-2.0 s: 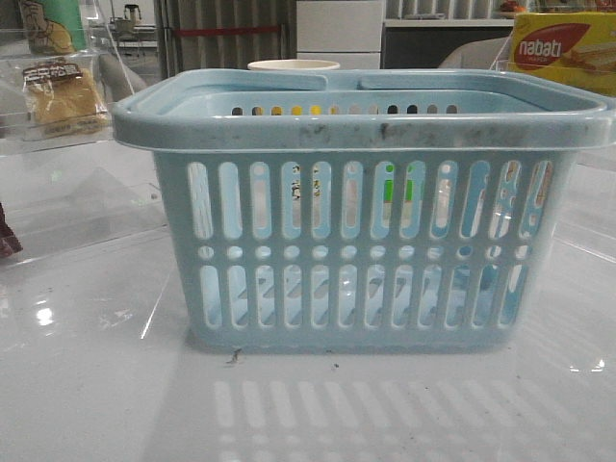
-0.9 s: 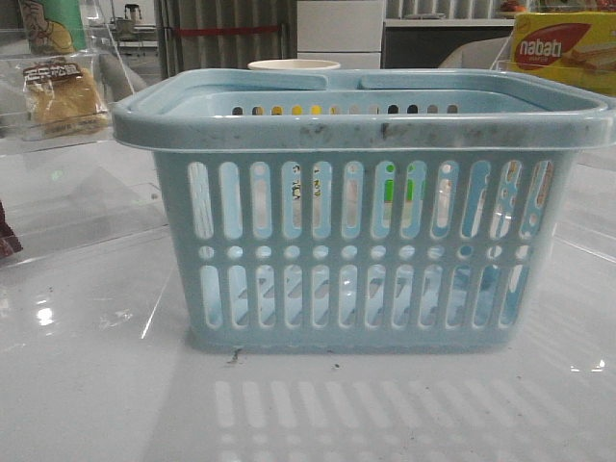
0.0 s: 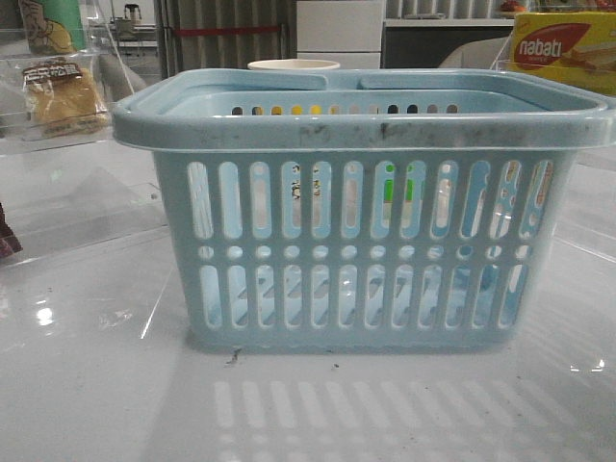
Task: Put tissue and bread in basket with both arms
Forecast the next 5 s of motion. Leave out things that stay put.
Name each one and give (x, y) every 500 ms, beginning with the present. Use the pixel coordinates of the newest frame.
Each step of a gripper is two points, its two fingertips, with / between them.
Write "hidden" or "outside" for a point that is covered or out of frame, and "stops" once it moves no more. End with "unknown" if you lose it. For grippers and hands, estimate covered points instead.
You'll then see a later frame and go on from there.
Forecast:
small black and white tissue pack: hidden hidden hidden hidden hidden hidden hidden hidden (411, 144) (414, 130) (427, 181)
right gripper: outside outside outside outside outside outside outside outside (384, 188)/(414, 183) (385, 175)/(414, 174) outside

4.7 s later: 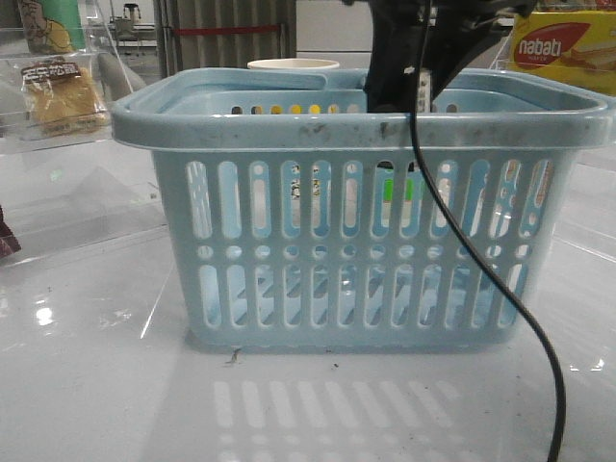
small black and white tissue pack: (417, 120) (434, 223) (445, 287) stops
bread in clear wrapper: (63, 97) (63, 97) (63, 97) (63, 97) (63, 97) (64, 96) (64, 95) (41, 42) hidden hidden (345, 67)
left gripper: outside outside outside outside outside outside (49, 98)/(38, 90) outside outside outside (311, 68)/(324, 58)

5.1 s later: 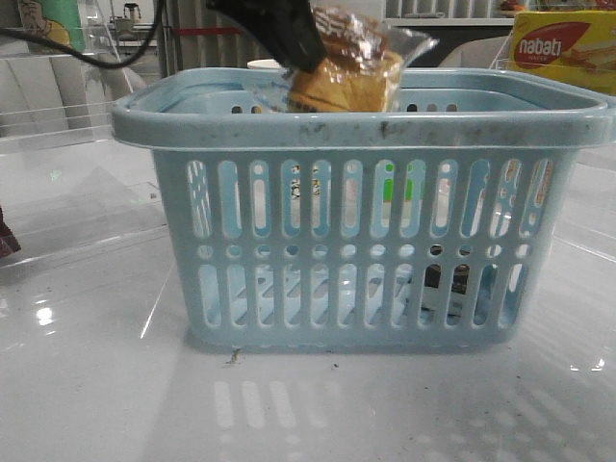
bread in clear wrapper: (345, 67) (344, 158) (315, 204) (293, 239) stops
left gripper: (311, 68)/(324, 58) (310, 154)/(325, 147) (300, 152)/(333, 144) (293, 151)/(338, 142) outside outside outside outside outside outside outside

